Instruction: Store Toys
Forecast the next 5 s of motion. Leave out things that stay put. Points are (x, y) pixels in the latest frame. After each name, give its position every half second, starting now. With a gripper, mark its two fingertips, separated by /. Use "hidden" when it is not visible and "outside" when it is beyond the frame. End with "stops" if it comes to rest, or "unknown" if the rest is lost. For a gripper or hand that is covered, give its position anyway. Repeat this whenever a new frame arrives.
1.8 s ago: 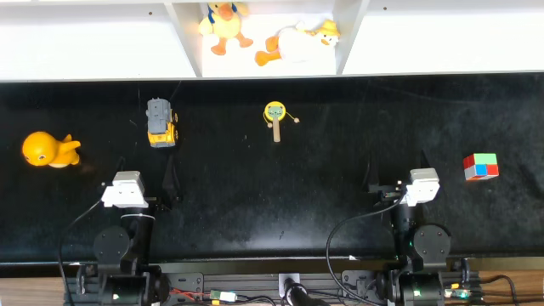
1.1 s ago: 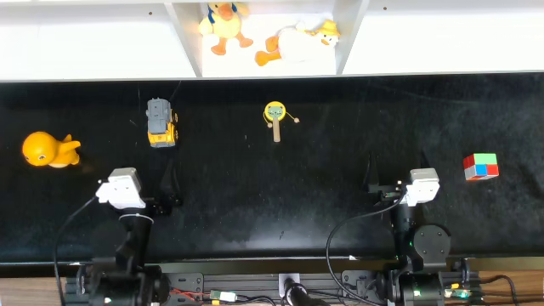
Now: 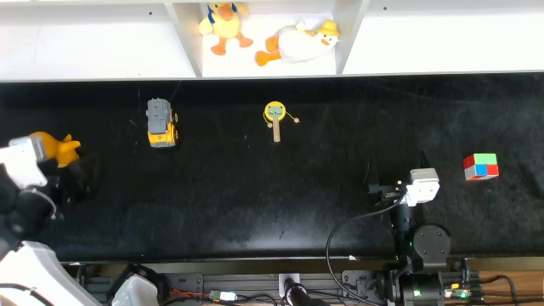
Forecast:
orange dinosaur toy: (50, 150) (50, 150) (51, 150) (51, 150) (49, 138) (49, 113) (52, 80) (54, 64) (53, 58) (52, 52) (53, 49)
robot's left gripper: (61, 160)/(99, 153) (28, 168)/(76, 167) (15, 160)/(60, 158) (33, 149)/(65, 148) (42, 145)/(47, 144) (38, 96)/(44, 96) (43, 76)/(48, 75) (51, 66)/(56, 65) (47, 61)/(53, 59) (51, 53)/(57, 51) (50, 49)/(56, 48)

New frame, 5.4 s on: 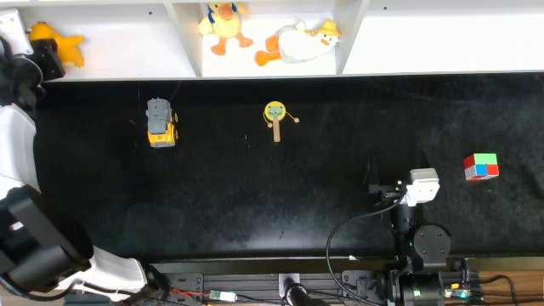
yellow and gray toy truck: (161, 123) (161, 123) (161, 123) (161, 123) (161, 123) (161, 123) (161, 123) (160, 123) (158, 122) (156, 127) (155, 133)
robot's left gripper: (49, 44)/(56, 42) (50, 42)/(59, 40) (41, 43)/(67, 37) (37, 50)/(77, 40) (44, 69)/(85, 59) (105, 146)/(145, 139) (147, 136)/(186, 136) (142, 132)/(179, 129) (145, 127)/(166, 124) (147, 128)/(163, 126) (147, 148)/(163, 146)

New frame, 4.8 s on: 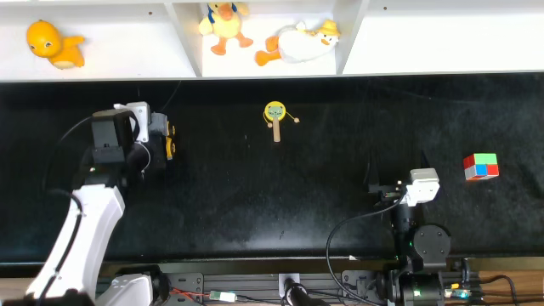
yellow and gray toy truck: (157, 138) (151, 125) (149, 93) (147, 62) (147, 56) stops
robot's left gripper: (148, 142)/(164, 140) (140, 127)/(157, 126) (137, 84)/(154, 84) (136, 58)/(153, 58) (127, 61)/(168, 62) (127, 97)/(170, 100) (131, 135)/(177, 144) (132, 155)/(177, 161) stops
robot's right gripper: (373, 154)/(421, 151) (373, 154)/(421, 151) (373, 154)/(421, 151) (373, 154)/(421, 151) (373, 154)/(421, 151) (373, 154)/(421, 151) (373, 154)/(421, 151) (373, 154)/(421, 151) (373, 154)/(421, 151) (374, 154)/(422, 151) (358, 156)/(404, 154)

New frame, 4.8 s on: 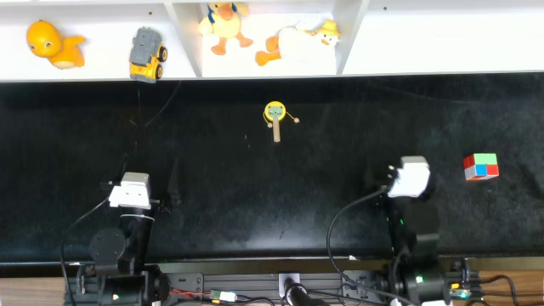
yellow rattle drum: (275, 117) (275, 117) (275, 117) (275, 117) (275, 117) (275, 117) (311, 117) (361, 111) (396, 76) (384, 47) (378, 38)
robot's right gripper: (369, 159)/(415, 158) (330, 143)/(375, 142) (275, 137)/(317, 132) (258, 147)/(297, 146) (262, 143)/(301, 142) (272, 133)/(287, 133) (289, 141)/(293, 141) (367, 135)/(371, 135) (395, 102)/(399, 102) (384, 58)/(388, 58) (372, 58)/(388, 57)

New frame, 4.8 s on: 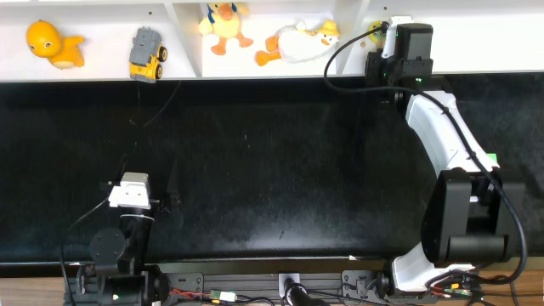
Rubik's cube: (481, 167) (481, 167) (481, 167) (481, 167) (481, 167) (481, 167) (481, 167) (481, 167) (480, 167) (478, 162) (473, 134)
robot's right gripper: (379, 58)/(383, 58) (365, 61)/(390, 60) (389, 133)/(435, 134) (381, 134)/(426, 135) (428, 162)/(474, 164) (475, 198)/(523, 198) (468, 182)/(512, 179) (463, 168)/(502, 166) (465, 171)/(495, 171) (470, 173)/(490, 173) (474, 136)/(497, 134)

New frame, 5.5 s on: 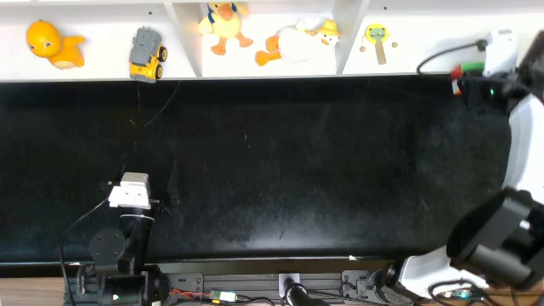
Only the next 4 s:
Rubik's cube: (469, 79) (464, 61) (463, 57) stops
robot's right gripper: (462, 85)/(484, 81) (456, 63)/(477, 59) (448, 64)/(483, 59) (446, 84)/(493, 77) (391, 118)/(439, 112) (394, 149)/(443, 153) (384, 158)/(431, 162) (389, 150)/(439, 154) (389, 150)/(439, 154)

